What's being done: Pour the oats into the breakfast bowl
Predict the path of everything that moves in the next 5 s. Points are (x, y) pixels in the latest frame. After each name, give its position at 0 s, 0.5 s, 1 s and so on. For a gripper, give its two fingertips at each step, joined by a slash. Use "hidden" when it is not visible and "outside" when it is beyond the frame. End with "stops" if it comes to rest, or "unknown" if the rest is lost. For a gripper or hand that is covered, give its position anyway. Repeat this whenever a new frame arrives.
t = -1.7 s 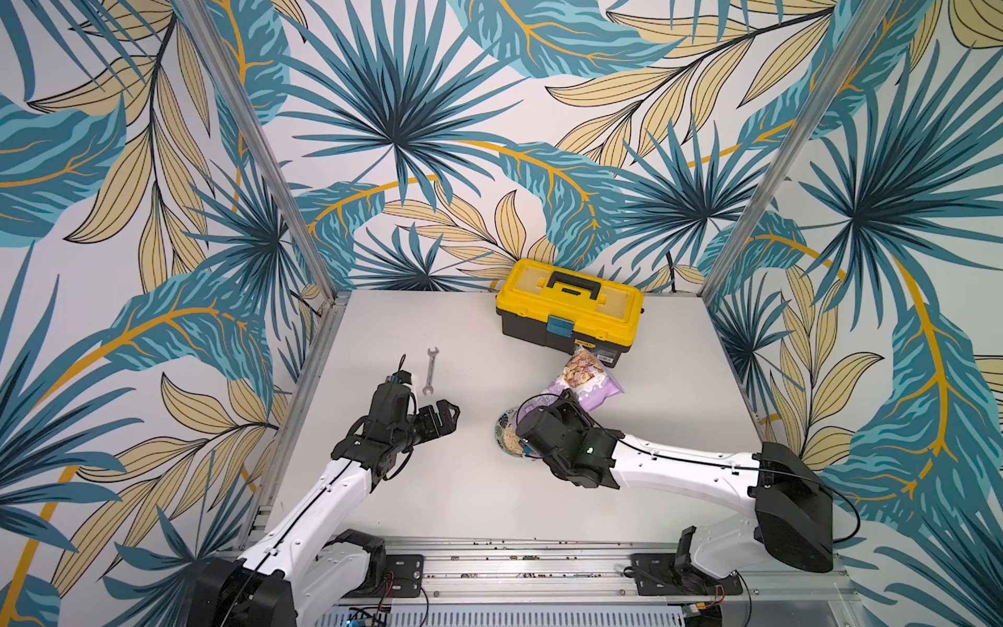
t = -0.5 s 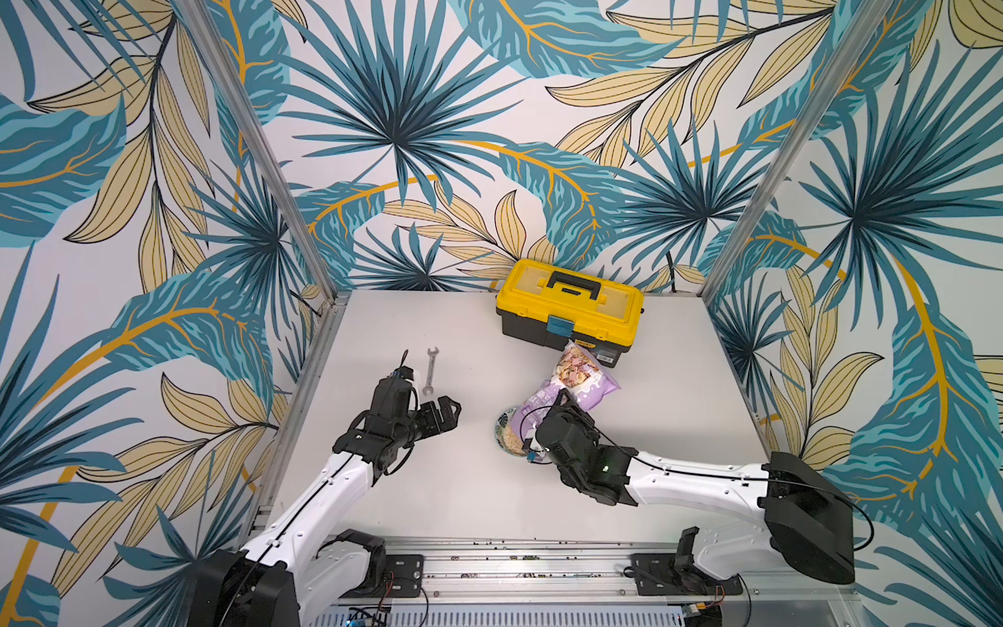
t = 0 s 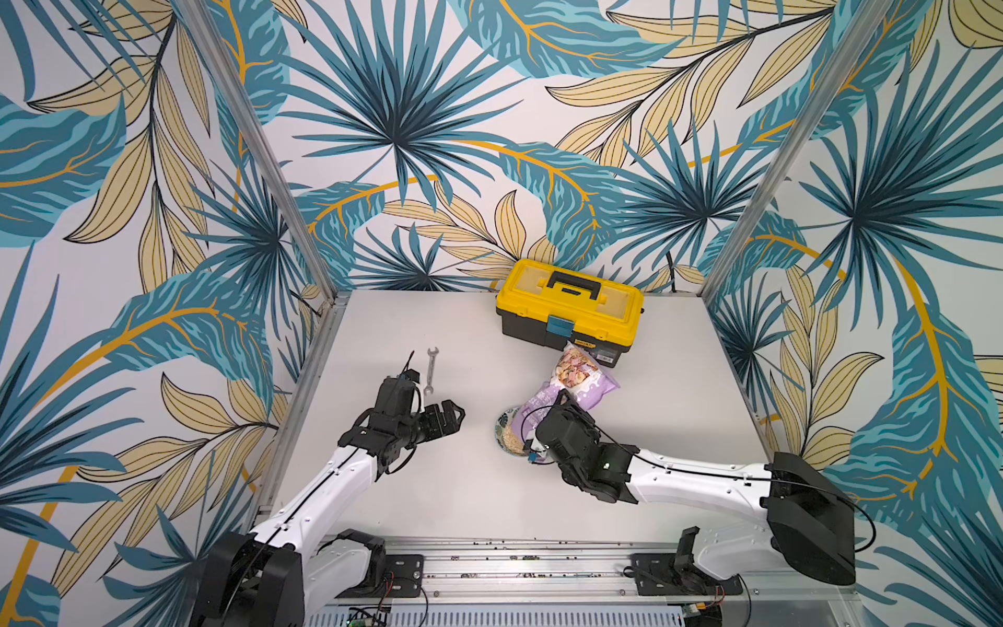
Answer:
purple oats bag: (563, 395) (554, 401) (563, 394) (567, 388) (566, 389) (566, 390) (563, 389) (571, 400) (576, 409) (581, 407) (570, 403)
robot's left gripper: (431, 424)/(463, 413) (432, 424)/(463, 413) (431, 422)/(463, 411) (430, 420)/(462, 411) (428, 421)/(461, 412) (424, 423)/(459, 413) (419, 422)/(455, 413) (414, 419)/(452, 410) (412, 414)/(451, 407) (408, 402)/(447, 399) (411, 394)/(450, 395)
robot's right gripper: (572, 400)/(563, 391) (563, 404)/(554, 396) (578, 390)/(571, 381) (577, 394)/(568, 386) (574, 397)/(565, 390) (574, 397)/(566, 390) (574, 397)/(566, 389) (582, 399)/(576, 388) (589, 411)/(588, 397) (585, 415)/(590, 402) (570, 408)/(577, 398)

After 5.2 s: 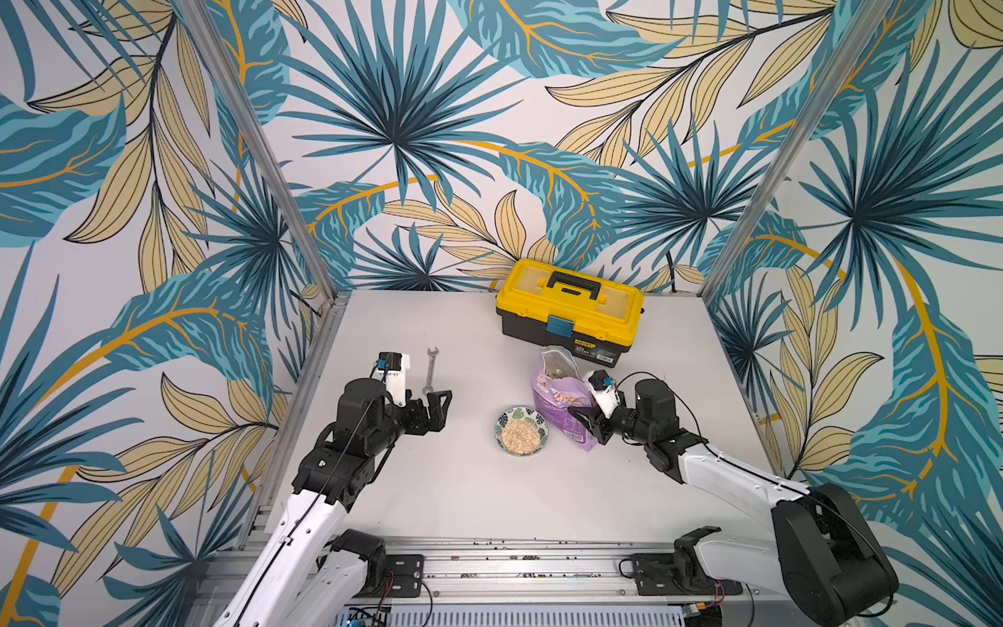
robot's left gripper: (411, 393)/(450, 394) (400, 380)/(442, 381) (398, 363)/(440, 367) (417, 350)/(457, 363) (456, 337)/(487, 366) (506, 329)/(520, 364) (532, 318)/(539, 350) (551, 332)/(553, 359) (564, 350)/(564, 360) (559, 359)/(559, 360) (557, 361)/(558, 362)
robot's right gripper: (569, 409)/(577, 400) (563, 407)/(572, 395) (560, 399)/(581, 370) (567, 391)/(587, 363) (582, 371)/(582, 370) (590, 370)/(591, 369) (592, 370)/(593, 369) (593, 369)/(593, 368) (596, 367)/(597, 366) (605, 365)/(606, 364) (594, 385)/(605, 360)

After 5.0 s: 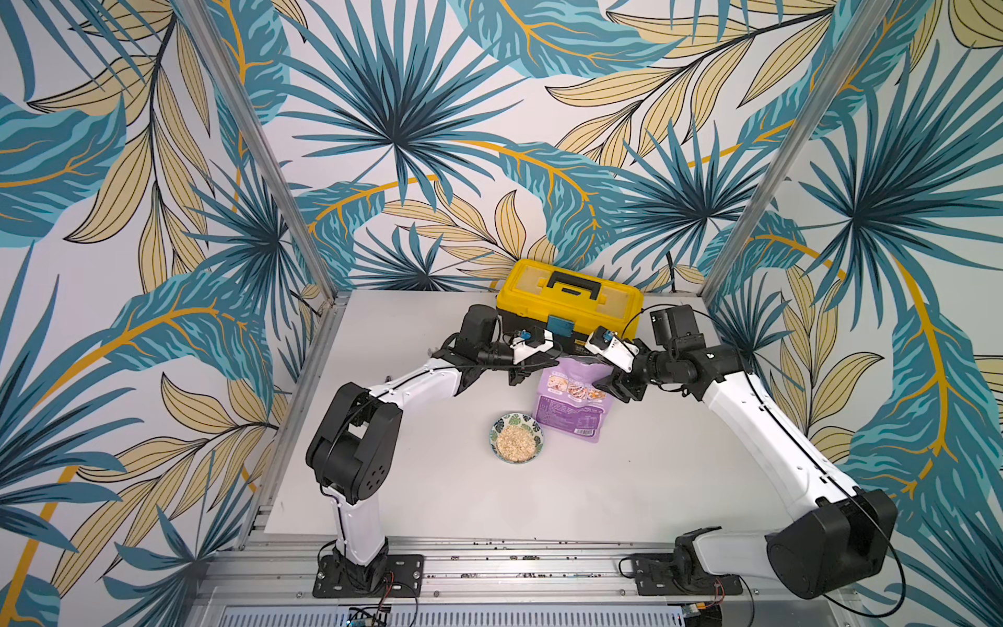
robot's right gripper: (594, 385)/(605, 360) (581, 374)/(584, 365) (587, 374)/(591, 366) (603, 375)/(607, 365) (605, 373)/(606, 371) (605, 373)/(606, 371) (595, 372)/(601, 358) (592, 367)/(595, 358) (589, 371)/(594, 357) (578, 366)/(581, 355) (575, 362)/(576, 361)

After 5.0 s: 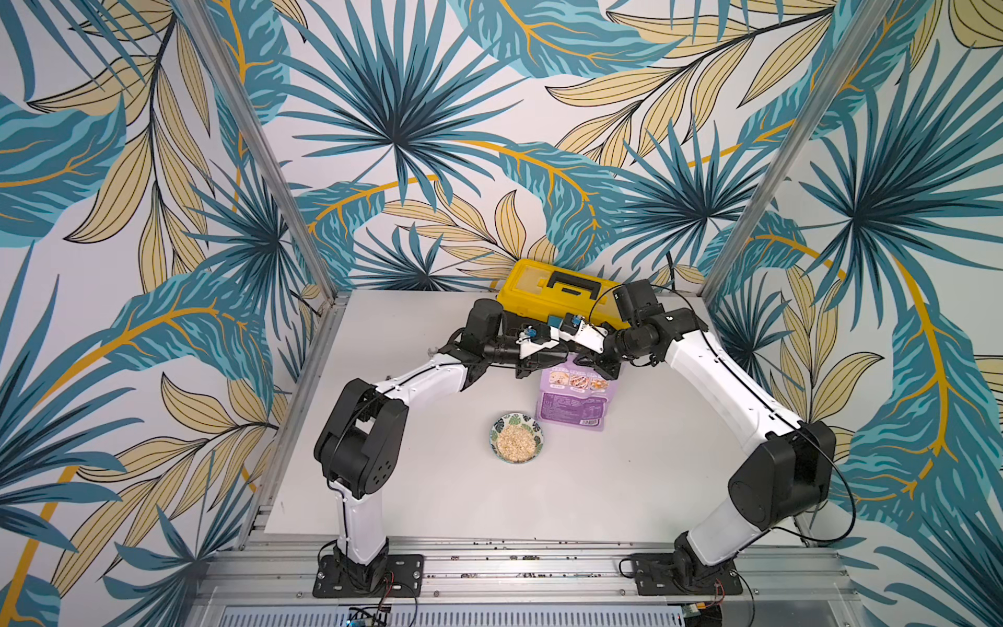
robot's right gripper: (575, 362)/(576, 361) (574, 363)/(575, 360) (565, 360)/(565, 359) (572, 362)/(572, 361) (584, 365)/(586, 358) (595, 365)/(597, 361) (603, 367)/(603, 365) (610, 368)/(610, 366) (610, 371)/(612, 367) (586, 362)/(589, 354) (594, 364)/(598, 354)

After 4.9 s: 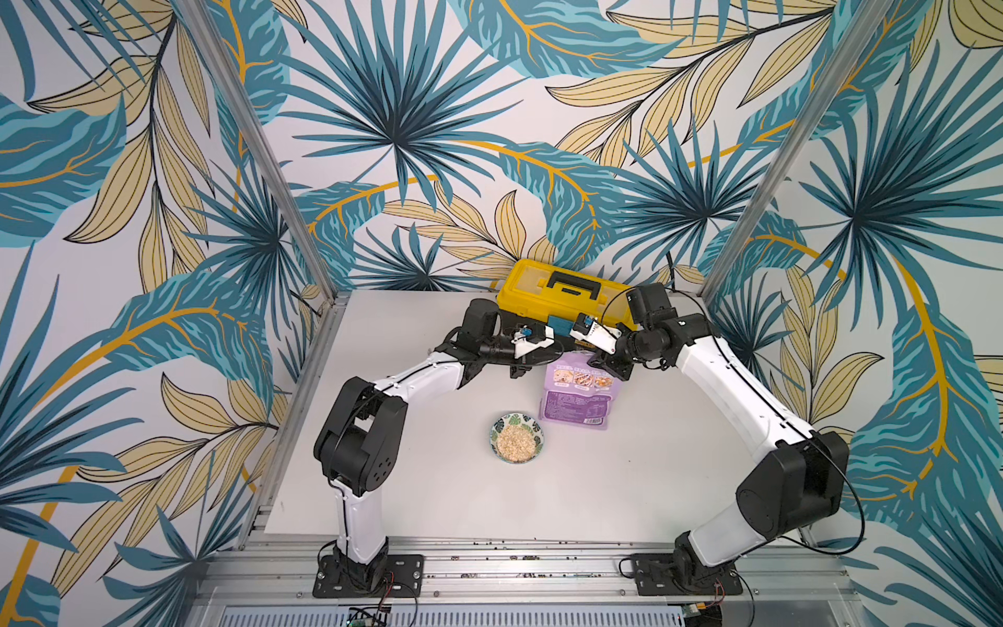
robot's left gripper: (560, 355)/(560, 356) (561, 356)/(561, 357) (561, 356)/(561, 357) (569, 347)/(570, 365) (574, 358)/(574, 360) (574, 359)/(574, 360) (558, 352)/(558, 354) (548, 335)/(552, 351) (519, 324)/(536, 364) (396, 353)/(443, 356) (356, 386)/(403, 381)
robot's right gripper: (590, 364)/(593, 355) (603, 367)/(606, 360) (612, 366)/(613, 364) (613, 365)/(614, 364) (614, 366)/(617, 360) (622, 367)/(624, 364) (619, 359)/(633, 339) (638, 351)/(670, 330) (654, 344)/(697, 339) (658, 374)/(700, 379) (658, 379)/(699, 384)

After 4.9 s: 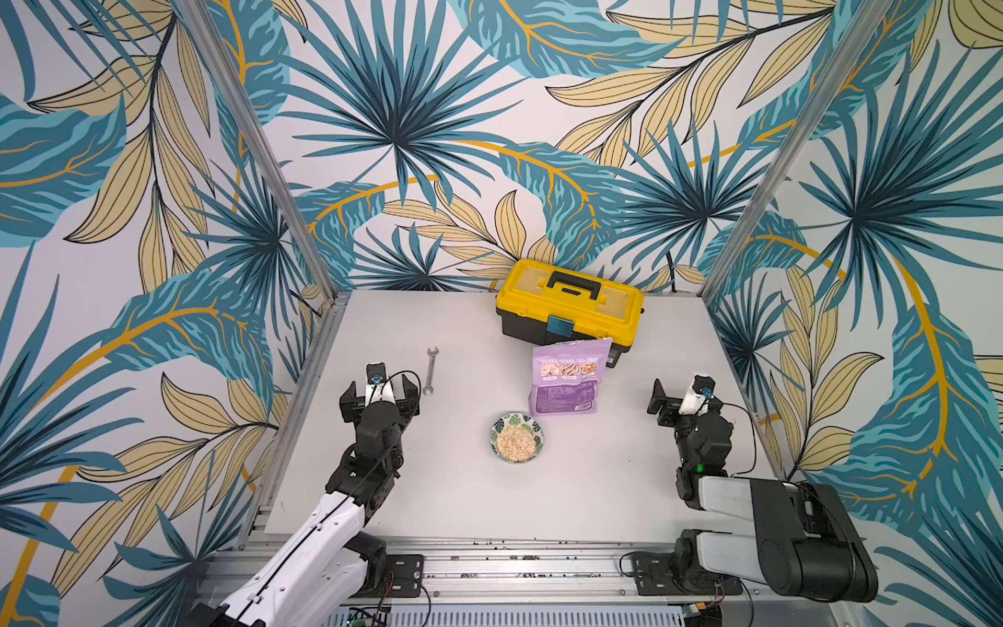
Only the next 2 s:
robot's left gripper: (355, 384)/(402, 378) (380, 384)/(422, 387) (382, 375)/(422, 380) (378, 369)/(418, 371) (379, 370)/(418, 372)

